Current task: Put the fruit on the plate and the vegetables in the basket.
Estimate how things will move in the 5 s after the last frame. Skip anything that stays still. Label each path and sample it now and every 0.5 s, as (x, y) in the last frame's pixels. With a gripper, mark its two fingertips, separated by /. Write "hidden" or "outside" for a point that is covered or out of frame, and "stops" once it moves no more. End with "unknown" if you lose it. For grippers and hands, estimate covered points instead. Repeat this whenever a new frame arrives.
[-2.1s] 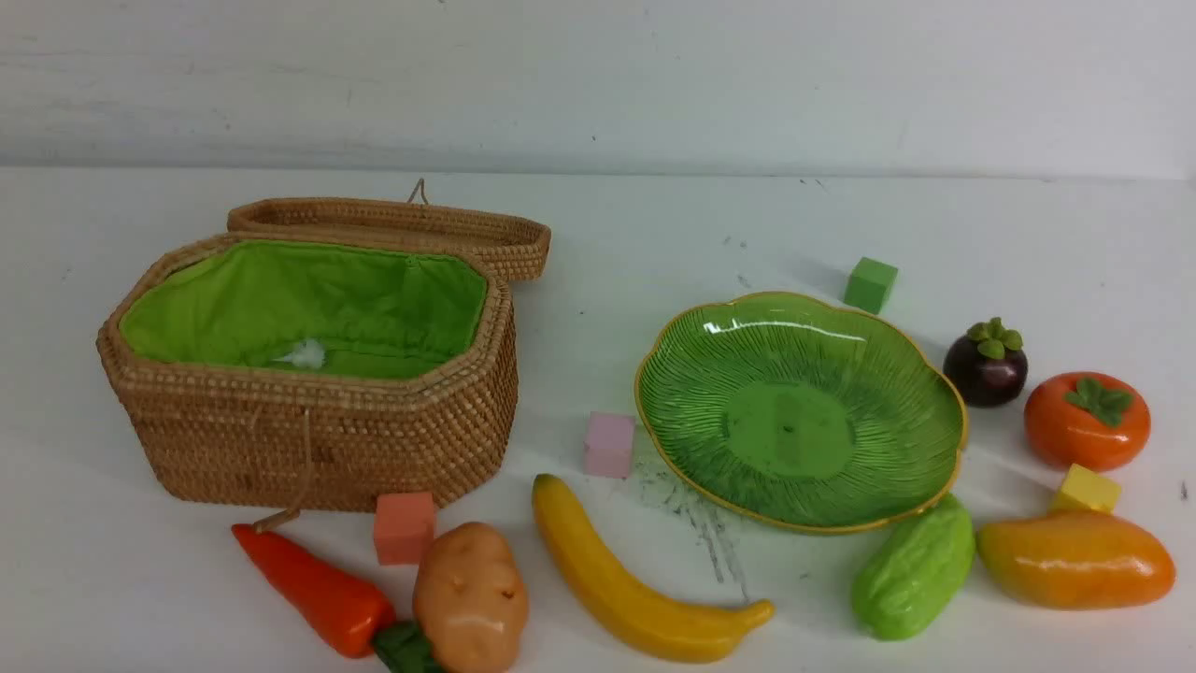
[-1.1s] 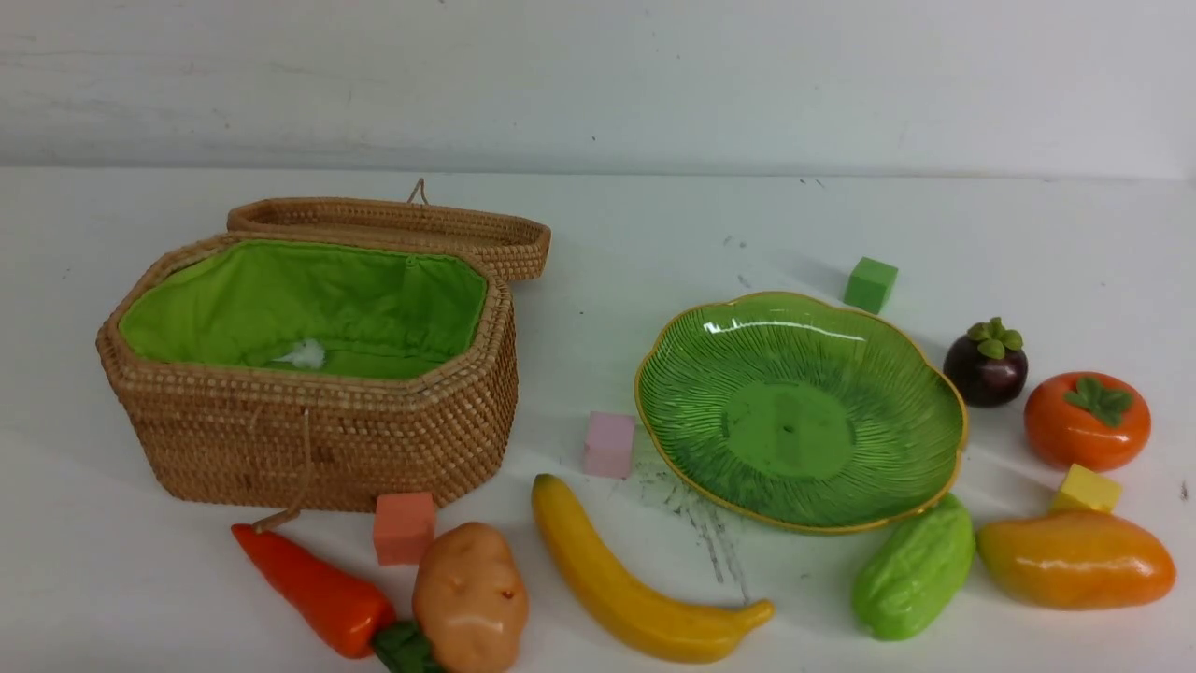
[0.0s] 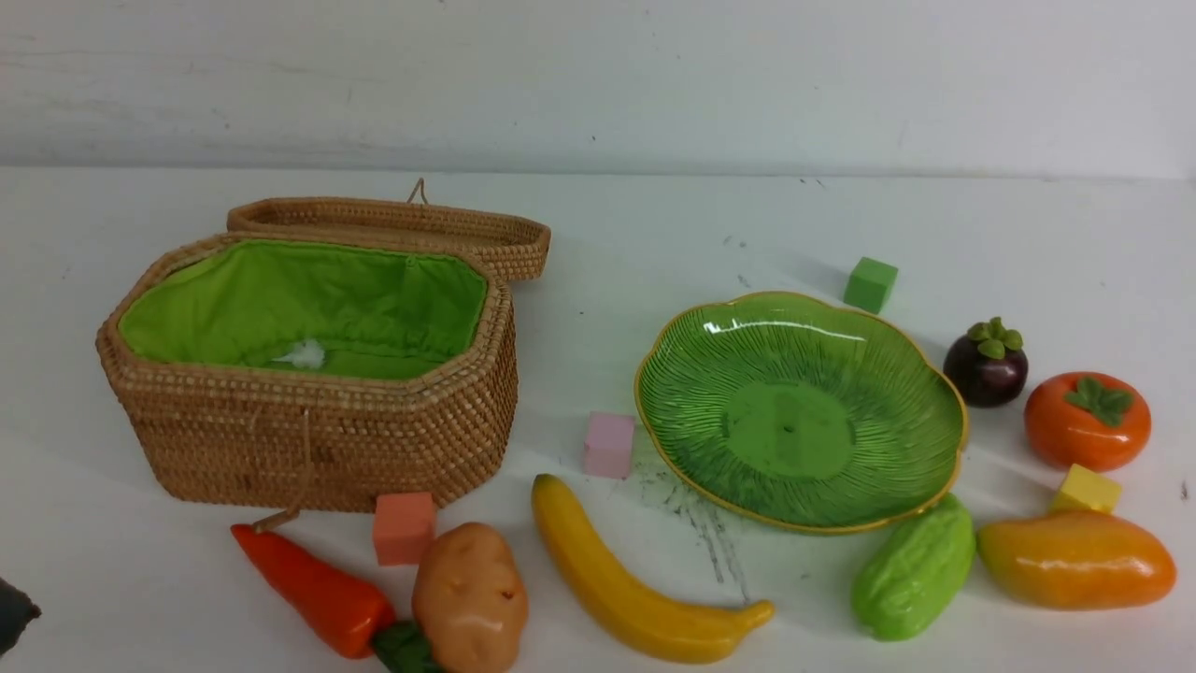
orange carrot: (333, 596) (333, 596) (333, 596) (333, 596) (333, 596) (325, 605) (292, 624) (272, 531) (281, 345) (311, 310) (355, 376)
robot's left gripper: outside (162, 609)/(162, 609) (245, 564)/(245, 564) (278, 653)/(278, 653) (295, 564)/(301, 634) (355, 571)/(333, 650) (342, 620)/outside (247, 475)/(233, 549) (288, 198)/(291, 264) (307, 219)/(315, 286) (310, 210)/(350, 296)

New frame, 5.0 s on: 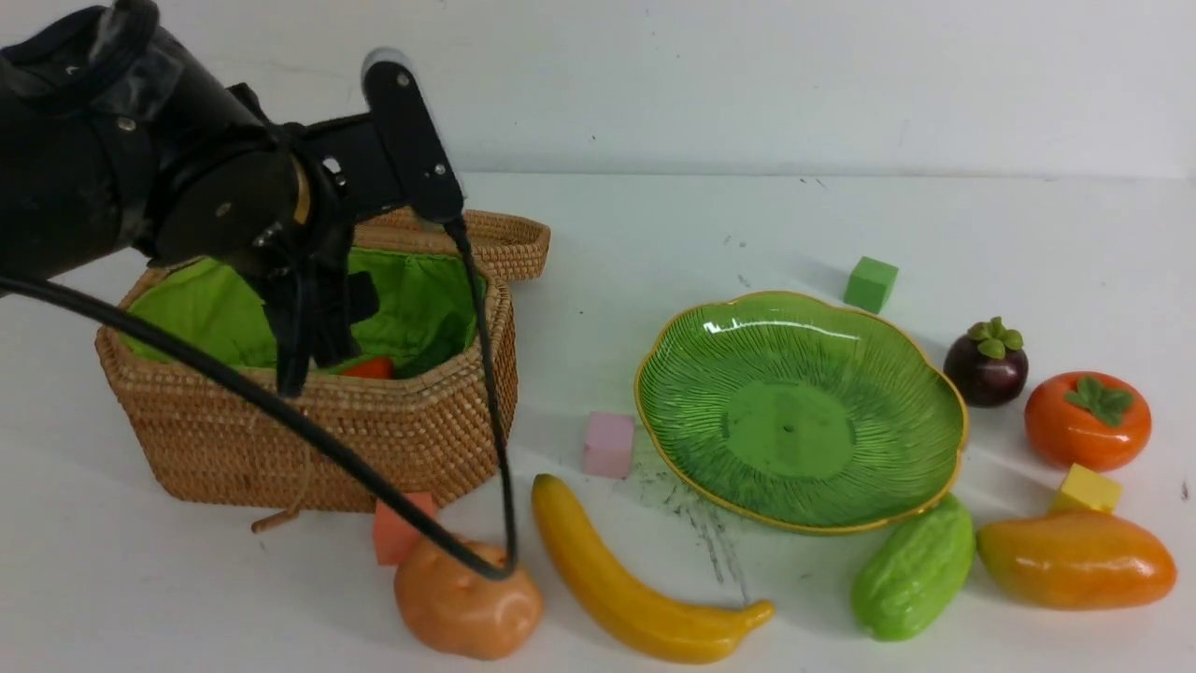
tan potato: (469, 598) (469, 598) (461, 601) (428, 612) (414, 612) (393, 594) (338, 467) (276, 312) (256, 350) hidden (262, 350)
robot's left gripper: (310, 210)/(350, 296) (427, 626)/(427, 627) (484, 533)/(484, 660) (489, 578)/outside (474, 584)/outside (473, 548)/(475, 647) (349, 211)/(389, 309) (305, 205)/(344, 288) (302, 180)/(359, 275) (540, 450)/(540, 451) (609, 594)/(611, 634)

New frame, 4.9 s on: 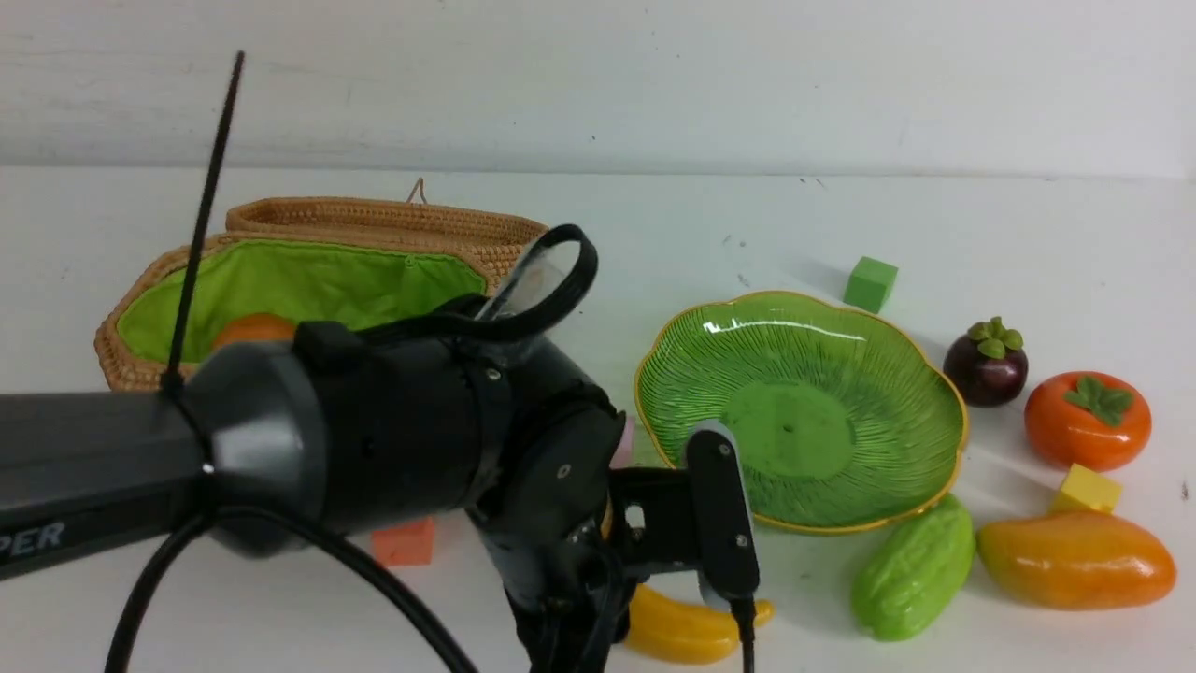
yellow banana: (632, 591) (629, 591) (621, 582) (633, 539) (703, 441) (778, 401) (805, 403) (797, 423) (792, 432) stops
robot's left gripper: (589, 619)/(591, 635) (649, 569)/(640, 663) (637, 594)/(628, 648) (652, 554)/(657, 619) (729, 421)/(750, 485) (791, 386)/(808, 443) (856, 386)/(871, 433) (851, 366)/(880, 456) (797, 226)/(797, 226) (295, 412)/(295, 412) outside
robot's right gripper: outside outside outside outside outside outside outside outside outside (1151, 490)/outside (958, 529)/(1039, 537)

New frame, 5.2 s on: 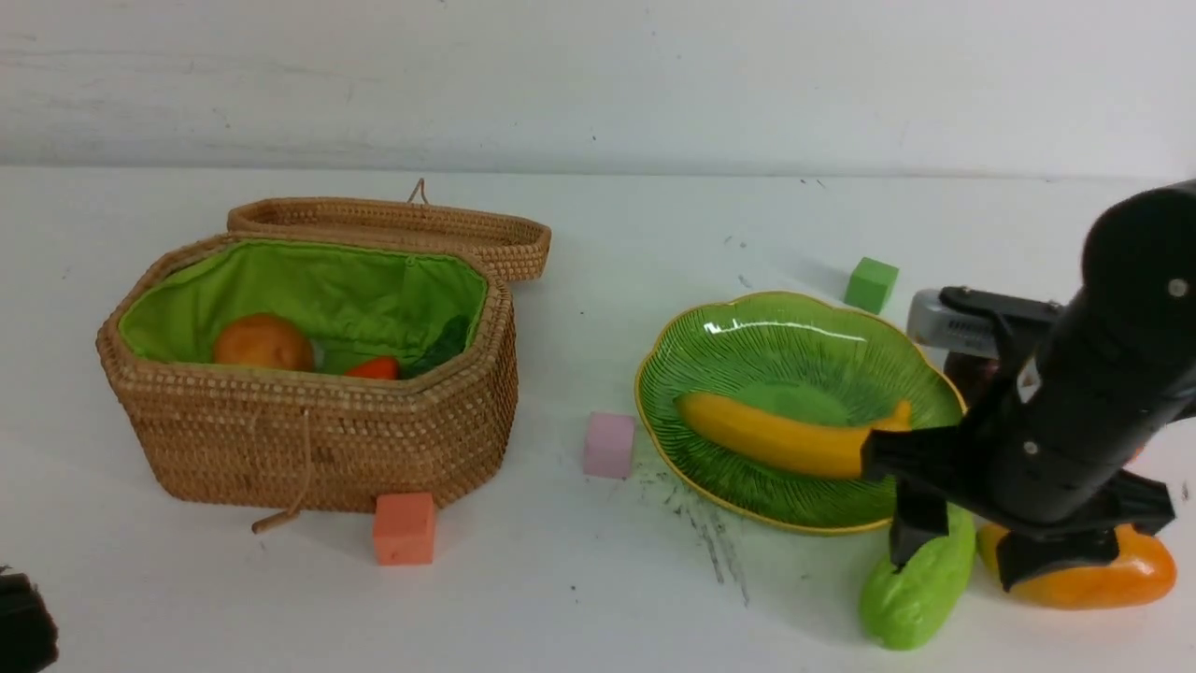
green chayote gourd: (918, 576) (918, 576) (920, 578) (942, 575) (932, 508) (656, 414) (381, 320) (390, 324) (398, 328) stops
robot's left gripper: (13, 605)/(13, 605) (64, 627)/(64, 627) outside outside (57, 657)/(57, 657) outside outside (2, 540)/(3, 540) outside outside outside
robot's right gripper: (900, 547)/(999, 563) (867, 586)/(962, 602) (858, 600)/(938, 616) (895, 624)/(971, 637) (883, 530)/(968, 535) (391, 275)/(456, 247) (327, 319)/(406, 272) (626, 120)/(646, 103) (1147, 506)/(1162, 491) (1066, 573)/(1089, 477) (1056, 607)/(1056, 521)

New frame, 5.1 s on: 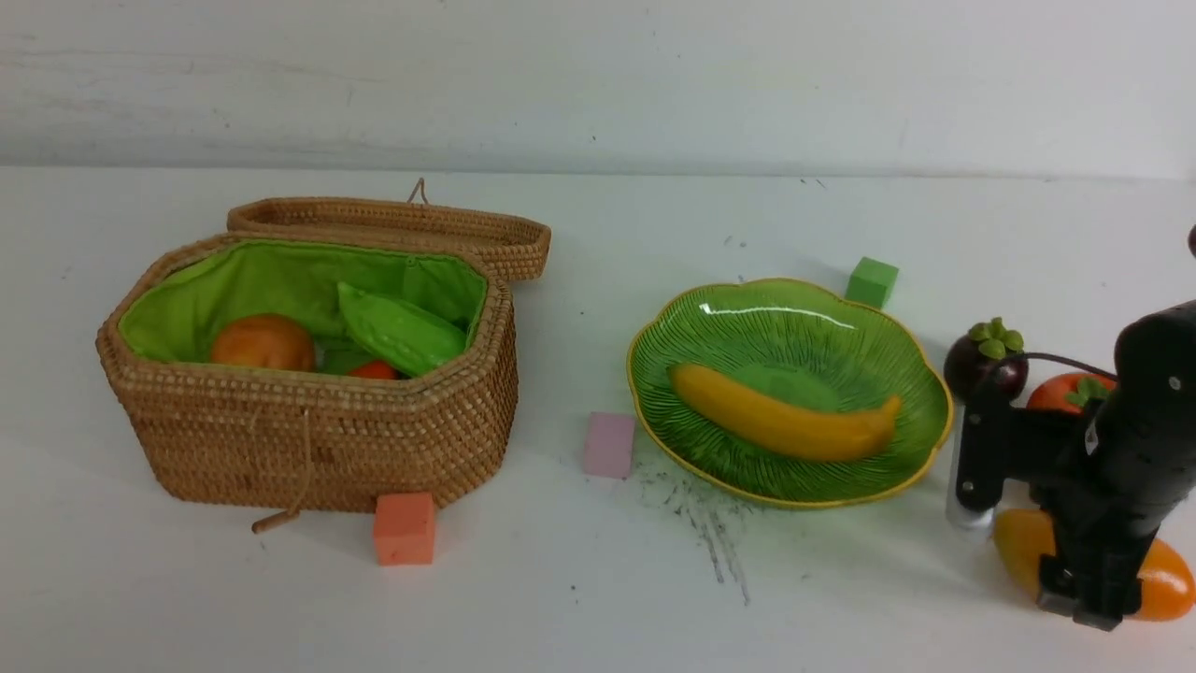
orange-yellow mango: (1093, 565) (993, 459) (892, 353) (816, 322) (798, 353) (790, 350) stops
orange persimmon: (1088, 421) (1088, 421) (1088, 421) (1088, 421) (1088, 421) (1088, 421) (1088, 421) (1082, 419) (1119, 358) (1092, 282) (924, 317)
robot's left gripper: outside outside (64, 619)/(65, 623) outside outside outside (5, 495)/(9, 500) (16, 512)/(20, 517) (20, 518)/(24, 523) (22, 527)/(26, 532) (26, 559)/(30, 564)
robot's right gripper: (1054, 610)/(1053, 526) (1053, 650)/(1060, 572) (873, 307)/(942, 272) (758, 336)/(818, 306) (788, 342)/(852, 300) (1145, 289)/(1168, 283) (1116, 398)/outside (1054, 380)/(1122, 431) (1043, 406)/(1101, 447) (1091, 218)/(1161, 252) (840, 317)/(906, 318)

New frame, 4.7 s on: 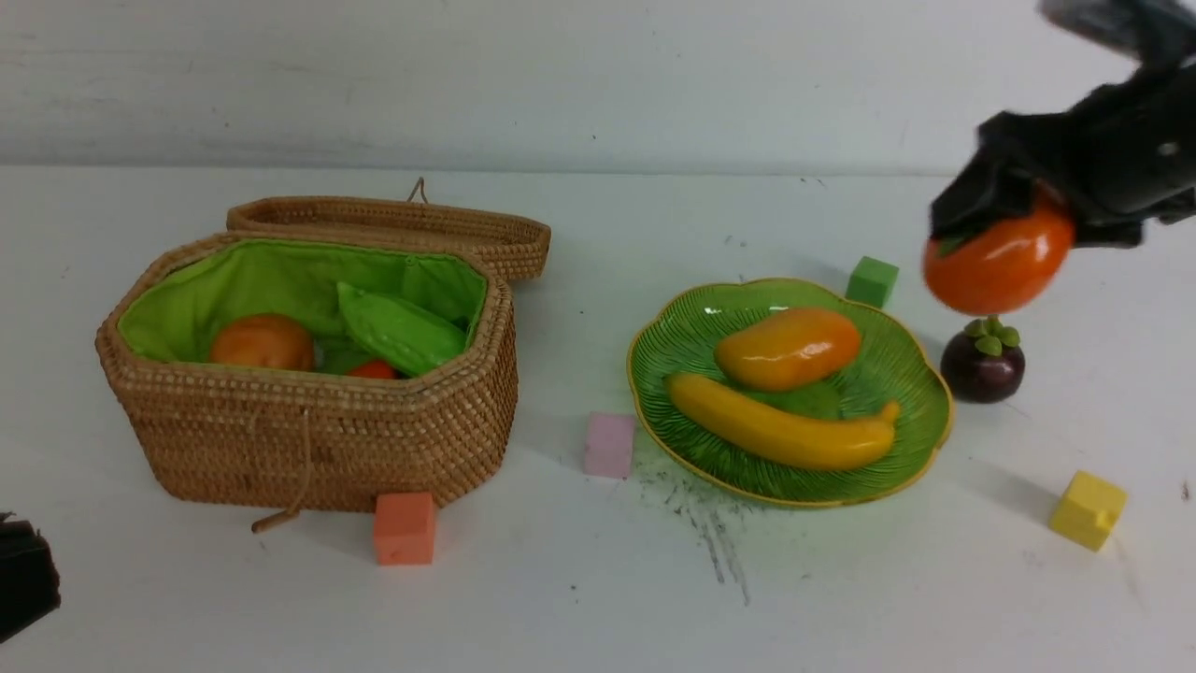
orange-yellow mango: (789, 350) (789, 350) (772, 329) stops
orange persimmon: (998, 250) (875, 361) (873, 383) (872, 387) stops
dark purple mangosteen: (983, 363) (983, 363) (983, 363) (983, 363) (983, 363) (983, 363) (984, 362) (987, 360) (987, 355) (979, 342) (940, 273)
robot's left gripper: (25, 547)/(29, 553) (28, 562)/(32, 568) (31, 563)/(36, 569) (30, 552)/(35, 559) (28, 540)/(33, 547) (26, 528)/(31, 535) (27, 529)/(31, 536) (28, 531)/(32, 538) (28, 532)/(33, 540) (28, 532)/(33, 541) (4, 495)/(11, 504)
robot's right gripper: (940, 223)/(1008, 241) (822, 337)/(889, 338) (835, 340)/(910, 336) (1022, 214)/(1067, 209) (1123, 240)/(1170, 243) (1036, 302)/(1127, 317) (970, 321)/(1049, 346) (956, 346)/(1029, 365) (951, 346)/(1021, 365) (956, 346)/(1022, 364) (905, 258)/(978, 267)

